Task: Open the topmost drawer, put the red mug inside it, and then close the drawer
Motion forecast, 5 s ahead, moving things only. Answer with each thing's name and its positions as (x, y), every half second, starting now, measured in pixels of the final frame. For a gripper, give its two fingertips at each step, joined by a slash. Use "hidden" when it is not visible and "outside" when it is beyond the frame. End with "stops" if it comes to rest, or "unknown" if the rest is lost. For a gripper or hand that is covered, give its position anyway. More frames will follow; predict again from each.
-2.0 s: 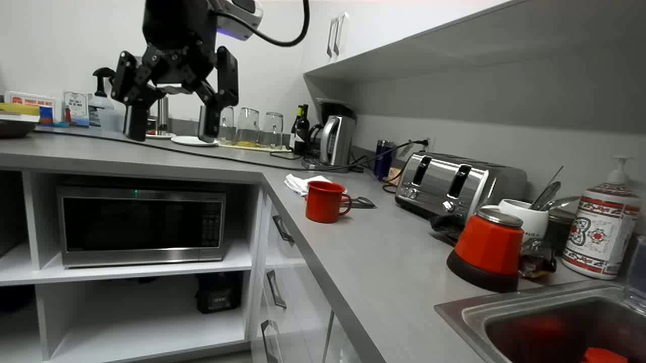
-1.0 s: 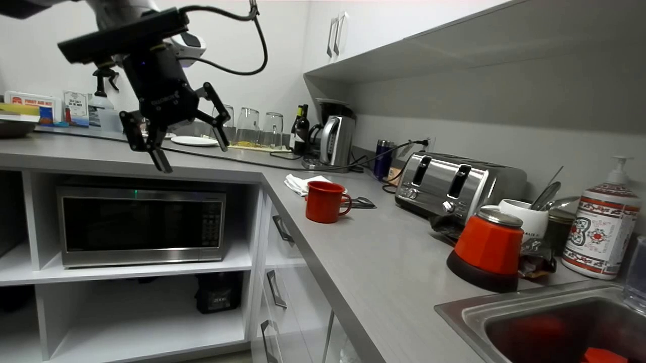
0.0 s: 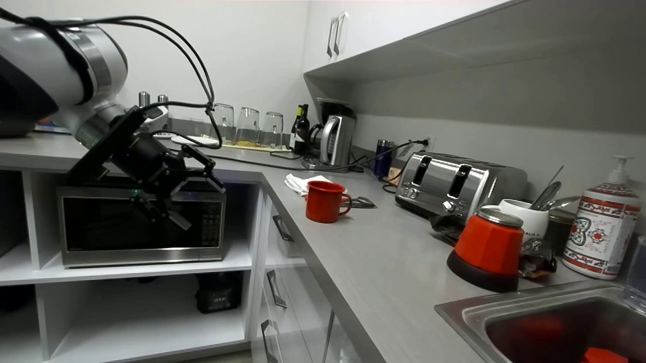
gripper: (223, 193)/(191, 226) (223, 200)/(190, 233) (223, 214)/(196, 251) (232, 213)/(212, 248) (247, 205)/(229, 234) (262, 206)/(245, 234) (251, 195)/(239, 224) (241, 201)/(234, 232) (259, 204)/(254, 234) (268, 211)/(263, 241) (277, 220)/(273, 241)

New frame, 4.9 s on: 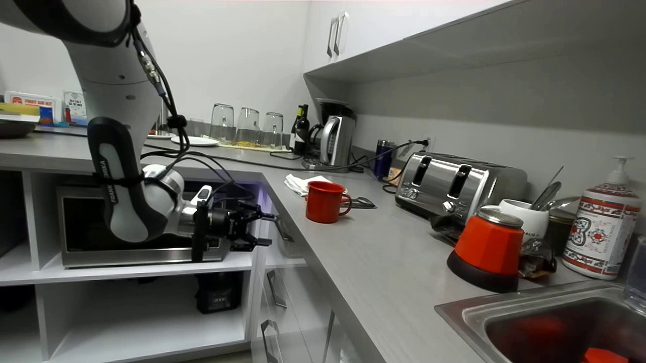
white drawer: (295, 274) (295, 274) (295, 274) (295, 274) (295, 274) (292, 274) (284, 274) (267, 273) (251, 272) (245, 272) (244, 272)
gripper: (276, 220)/(272, 241) (283, 219)/(279, 240) (290, 230)/(288, 238) (290, 232)/(289, 237) (289, 232)/(288, 237) (283, 232)/(282, 237) (273, 232)/(272, 237) (245, 232)/(244, 237) (191, 232)/(190, 238) (181, 226)/(179, 236) (148, 202)/(142, 229)

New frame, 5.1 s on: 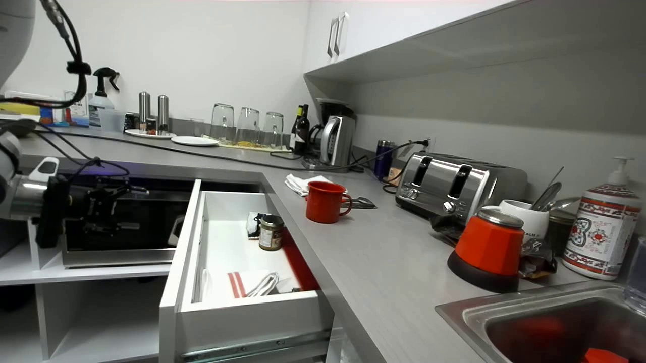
gripper: (148, 194)/(139, 224) (189, 162)/(171, 186) (227, 147)/(203, 163) (265, 149)/(242, 162) (294, 142)/(270, 155) (316, 134)/(295, 153) (308, 150)/(283, 166) (314, 160)/(287, 171) (321, 170)/(293, 177) (326, 181)/(298, 186) (325, 198)/(304, 201)

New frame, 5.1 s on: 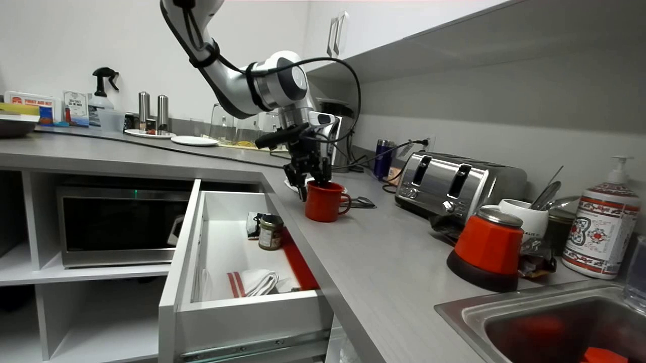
red mug: (326, 202) (328, 196) (313, 184) (283, 167) (266, 182) (248, 197) (238, 212) (247, 230) (251, 242) stops
gripper: (325, 201)/(307, 203) (321, 199)/(319, 199) (307, 190)/(306, 190) (269, 167)/(268, 167) (236, 174)/(234, 175) (227, 194)/(225, 194) (226, 222)/(224, 222) (239, 233)/(237, 234) (251, 232)/(234, 236) (256, 222)/(226, 229) (253, 188)/(224, 194)

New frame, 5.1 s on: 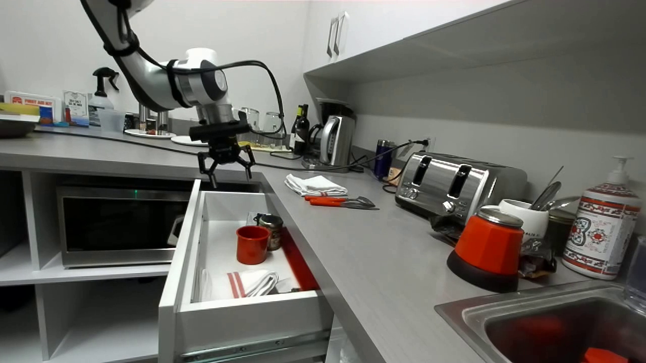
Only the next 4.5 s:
white drawer: (244, 272) (244, 272) (244, 272) (244, 272) (244, 272) (244, 272) (250, 273) (266, 274) (280, 275) (289, 275)
red mug: (252, 244) (252, 244) (252, 244) (252, 244) (252, 244) (252, 244) (260, 244) (281, 244) (296, 244) hidden
gripper: (249, 182)/(219, 188) (215, 171)/(181, 176) (181, 173)/(147, 175) (171, 193)/(143, 196) (162, 213)/(137, 218) (178, 221)/(156, 227) (190, 226)/(172, 231) (215, 226)/(201, 230) (256, 226)/(247, 229) (255, 211)/(244, 214)

